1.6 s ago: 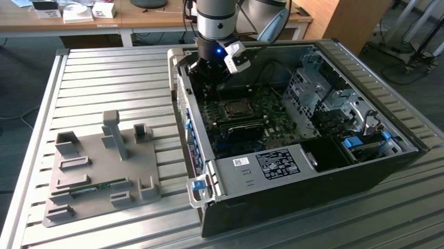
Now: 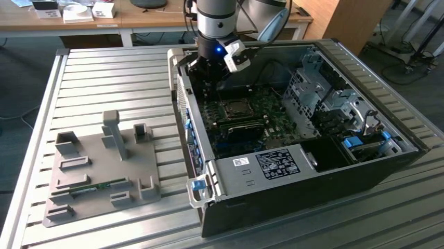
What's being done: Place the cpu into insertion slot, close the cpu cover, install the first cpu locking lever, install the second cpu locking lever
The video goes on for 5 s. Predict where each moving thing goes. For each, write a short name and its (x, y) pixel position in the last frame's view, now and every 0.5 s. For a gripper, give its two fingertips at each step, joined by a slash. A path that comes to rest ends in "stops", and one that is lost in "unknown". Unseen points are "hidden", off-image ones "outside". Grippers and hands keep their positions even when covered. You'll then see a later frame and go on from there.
metal CPU locking lever: (216, 92) (216, 92) (216, 92) (216, 92) (217, 92) (219, 91) (221, 91) (223, 90) (226, 91) (229, 92) (232, 93)
gripper: (214, 90)/(214, 90) (214, 90)/(214, 90) (214, 89)/(214, 89) (213, 88)/(213, 88) (213, 88)/(213, 88) (214, 87)/(214, 87) (218, 86)/(217, 86) (222, 86)/(222, 86) (224, 86)/(224, 86) stops

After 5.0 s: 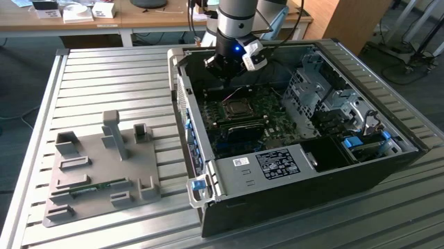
gripper: (227, 85)/(227, 85) (229, 85)/(229, 85) (231, 85)/(231, 85) (233, 86)/(233, 86) (233, 86)/(233, 86) (233, 86)/(233, 86) (233, 87)/(233, 87) stops

